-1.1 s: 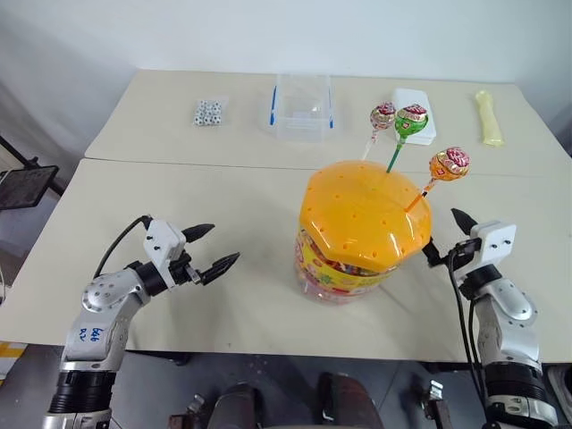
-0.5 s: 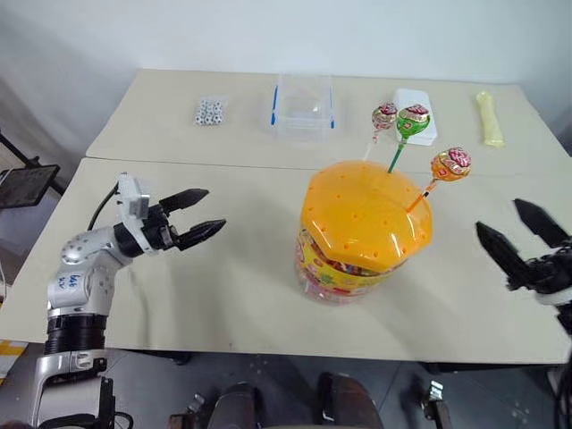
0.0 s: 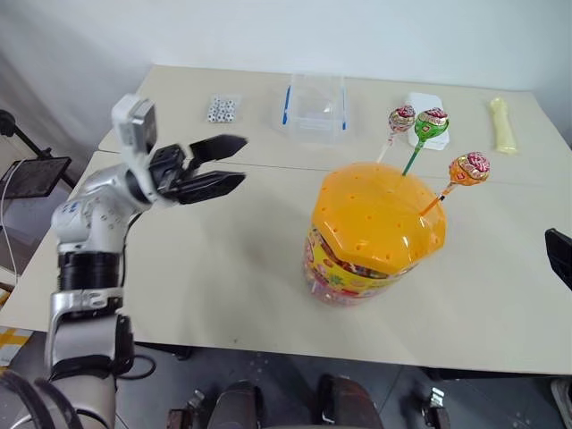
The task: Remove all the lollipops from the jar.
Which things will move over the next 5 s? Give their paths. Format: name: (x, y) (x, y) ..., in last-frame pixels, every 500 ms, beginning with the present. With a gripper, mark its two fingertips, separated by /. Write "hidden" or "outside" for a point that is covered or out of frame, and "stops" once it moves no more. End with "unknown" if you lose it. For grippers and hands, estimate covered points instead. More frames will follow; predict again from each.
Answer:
pink lollipop with white stick: (396, 130) (397, 129) (395, 118) (367, 104) (229, 184) (164, 237) (161, 245) stops
orange lollipop: (461, 178) (464, 179) (460, 178) (457, 178) (457, 176) (452, 173) (443, 172) (439, 175) (433, 178) (430, 185) (436, 186)
green lollipop: (426, 134) (428, 134) (426, 134) (424, 135) (425, 136) (421, 137) (415, 136) (412, 137) (408, 139) (409, 141) (413, 142)
left gripper: (248, 140)/(246, 175) (369, 122)/(374, 152) (393, 119)/(403, 142) (374, 109)/(380, 114) (236, 186)/(239, 189) (160, 234)/(165, 241) (133, 234)/(144, 250) (159, 204)/(170, 236) (211, 182)/(215, 223) (242, 166)/(243, 214) (247, 166)/(246, 214)
right gripper: (570, 206)/(546, 231) (568, 231)/(527, 273) (570, 233)/(538, 276) (559, 225)/(525, 272) (497, 212)/(471, 267) (466, 216)/(448, 277) (460, 219)/(449, 293) (458, 200)/(439, 261) (440, 182)/(413, 228) (427, 184)/(404, 216) (427, 198)/(421, 233)

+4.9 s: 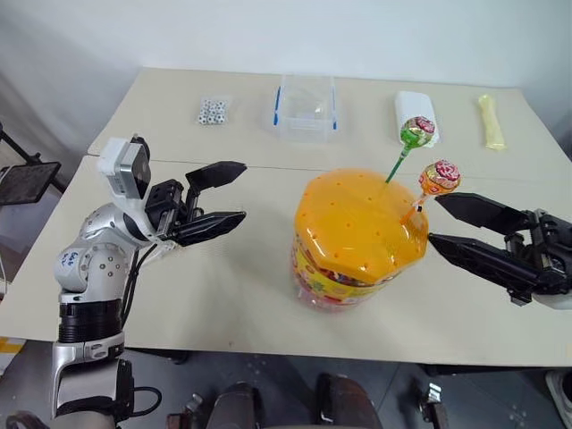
orange lollipop: (433, 186) (444, 186) (493, 144) hidden (495, 273) (494, 273) (496, 275) (497, 276) (501, 280) (496, 268) (491, 257)
green lollipop: (412, 142) (416, 144) (421, 142) (421, 142) (420, 141) (417, 142) (433, 128) (464, 93) (538, 57) (507, 134) (475, 210)
left gripper: (247, 166)/(246, 214) (250, 167)/(249, 215) (254, 154)/(251, 204) (250, 189)/(243, 247) (246, 187)/(242, 242) (244, 172)/(241, 224) (248, 155)/(243, 206) (252, 150)/(248, 202) (260, 156)/(256, 213) (249, 178)/(251, 227) (238, 200)/(246, 242)
right gripper: (434, 198)/(428, 235) (398, 198)/(391, 223) (438, 160)/(433, 166) (546, 194)/(537, 200) (533, 246)/(512, 259) (492, 201)/(472, 225) (428, 149)/(418, 176) (436, 120)/(430, 135) (492, 90)/(486, 97) (507, 152)/(490, 170) (523, 215)/(494, 243)

